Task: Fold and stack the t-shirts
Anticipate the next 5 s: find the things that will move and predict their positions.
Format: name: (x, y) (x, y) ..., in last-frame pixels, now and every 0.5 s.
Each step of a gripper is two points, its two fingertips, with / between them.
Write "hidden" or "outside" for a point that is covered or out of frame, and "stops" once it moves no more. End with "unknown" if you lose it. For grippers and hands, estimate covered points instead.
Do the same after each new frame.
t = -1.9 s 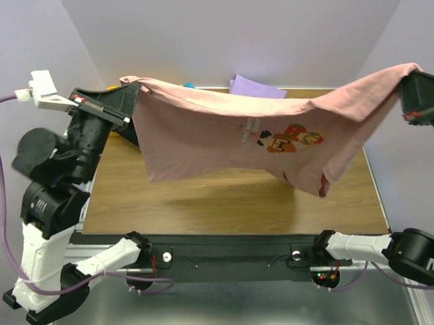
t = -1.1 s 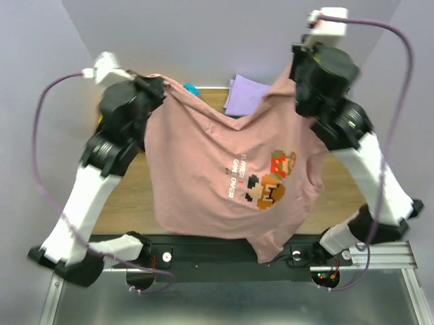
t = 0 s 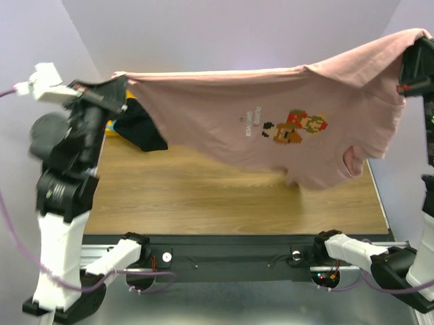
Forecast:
pink printed t-shirt: (285, 112) (251, 166) (240, 191) (241, 194) (242, 190) (242, 192) (242, 198) stops
robot's left gripper: (124, 75)/(124, 75) (70, 99)/(70, 99) (163, 133)/(163, 133) (174, 137)/(174, 137) (176, 123)/(176, 123) (176, 132)/(176, 132) (173, 143)/(173, 143) (170, 148)/(170, 148) (156, 161)/(173, 151) (150, 153)/(169, 139) (155, 163)/(173, 151)
robot's right gripper: (415, 26)/(415, 26) outside (309, 109)/(309, 109) (303, 128)/(303, 128) (304, 119)/(304, 119) (299, 133)/(299, 133) (305, 165)/(305, 165) (307, 172)/(308, 173) (308, 189)/(311, 190) (294, 179)/(303, 182) (278, 189)/(286, 188)

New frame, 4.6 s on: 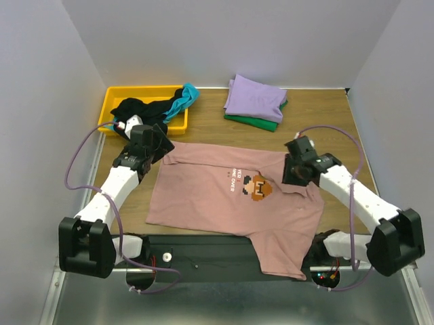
robot's left gripper: (152, 156)/(171, 143) (155, 164)/(174, 151) (155, 164)/(173, 151) (157, 164)/(175, 152) (195, 163)/(214, 157) (219, 167)/(238, 163) (222, 164)/(241, 160) (246, 162)/(266, 162) (268, 169)/(286, 169) (275, 165)/(290, 164) (279, 164)/(287, 163)
robot's right gripper: (283, 181)/(292, 183) (280, 187)/(284, 187) (277, 172)/(277, 172) (278, 157)/(289, 155) (282, 170)/(294, 172) (281, 185)/(290, 187) (289, 176)/(289, 176) (299, 160)/(299, 160) (297, 161)/(297, 161) (295, 162)/(295, 163) (293, 164)/(293, 164)

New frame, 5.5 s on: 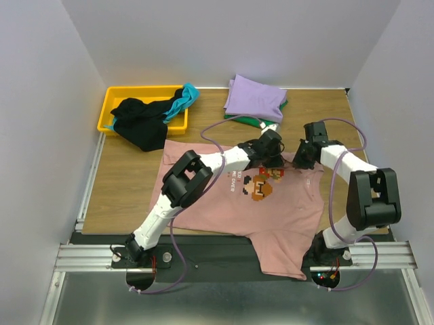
pink printed t-shirt: (241, 198) (241, 198) (241, 198) (241, 198) (241, 198) (242, 197) (247, 192) (250, 188) (250, 188) (249, 188) (248, 184)
robot's left gripper: (283, 164)/(283, 164) (277, 180)/(277, 180) (273, 186)/(273, 186) (256, 197)/(272, 199) (227, 161)/(247, 159) (186, 155)/(204, 146) (177, 151)/(195, 141) (176, 148)/(193, 139) (173, 148)/(191, 139) (167, 144)/(186, 134) (169, 156)/(188, 147)
robot's right gripper: (295, 165)/(295, 165) (300, 176)/(300, 176) (304, 192)/(305, 192) (297, 191)/(315, 199) (287, 161)/(307, 171) (284, 153)/(303, 162) (286, 146)/(306, 151) (296, 142)/(316, 147) (303, 137)/(323, 142) (287, 147)/(306, 152) (285, 157)/(305, 162)

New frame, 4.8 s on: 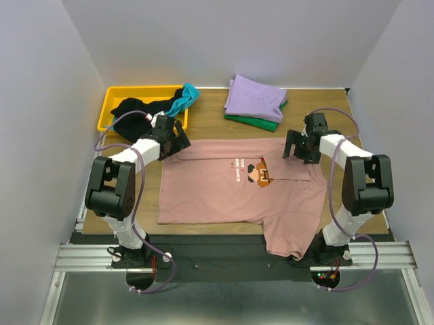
pink printed t-shirt: (249, 188) (248, 180) (248, 177) (249, 177) (249, 177) (249, 177) (249, 177) (249, 177) (249, 177) (249, 176) (247, 172)
robot's left gripper: (169, 154)/(187, 144) (170, 148)/(188, 139) (169, 147)/(188, 138) (155, 176)/(172, 162) (159, 210)/(171, 192) (166, 203)/(168, 201) (165, 200)/(165, 200) (164, 199)/(164, 199) stops
robot's right gripper: (282, 157)/(302, 162) (286, 150)/(306, 156) (285, 148)/(305, 154) (294, 152)/(314, 162) (301, 153)/(319, 167) (302, 154)/(320, 168) (265, 179)/(287, 184) (267, 226)/(292, 224) (278, 241)/(296, 239) (281, 240)/(289, 238) (283, 226)/(284, 226)

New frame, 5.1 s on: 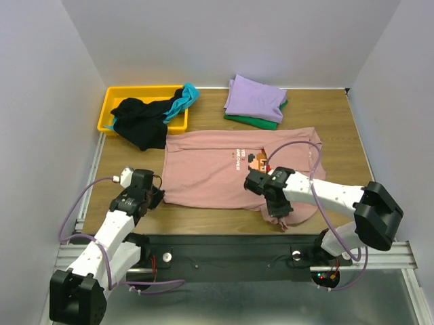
pink printed t-shirt: (247, 171) (244, 165) (243, 158) (244, 156) (243, 155) (243, 154) (243, 154) (243, 154) (243, 153) (243, 153) (241, 158)
robot's left gripper: (162, 194)/(162, 194) (164, 179)/(164, 179) (166, 165)/(166, 165) (164, 160)/(164, 160) (159, 164)/(173, 148) (151, 158)/(166, 142) (154, 160)/(169, 143) (172, 164)/(189, 151) (171, 168)/(188, 156) (169, 170)/(186, 158) (163, 179)/(180, 166)
robot's right gripper: (282, 215)/(283, 215) (285, 179)/(286, 179) (286, 159)/(286, 159) (286, 148)/(286, 148) (280, 140)/(281, 140) (276, 135)/(284, 133) (280, 133)/(302, 131) (276, 147)/(297, 145) (297, 125)/(317, 126) (294, 132)/(316, 138) (284, 158)/(303, 167)

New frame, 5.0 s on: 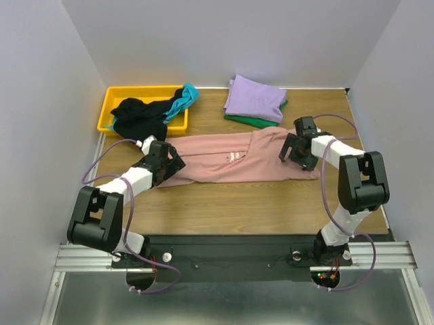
pink printed t-shirt: (241, 158) (240, 161) (242, 164) (244, 164) (255, 167) (261, 169) (261, 169) (261, 170) (262, 171) (269, 169) (277, 169)
robot's left gripper: (164, 177)/(182, 165) (161, 187)/(178, 173) (168, 203)/(187, 190) (175, 178)/(194, 166) (175, 178)/(194, 166) (160, 178)/(177, 165) (171, 171)/(185, 162) (184, 166)/(184, 166) (183, 185)/(183, 185) (202, 197)/(202, 197) (227, 225)/(227, 225)
robot's right gripper: (283, 159)/(303, 168) (289, 149)/(307, 160) (292, 139)/(311, 149) (282, 151)/(300, 160) (294, 156)/(312, 168) (287, 147)/(308, 154) (186, 207)/(205, 192) (234, 169)/(257, 169) (297, 156)/(316, 166) (297, 133)/(316, 139) (296, 133)/(316, 138)

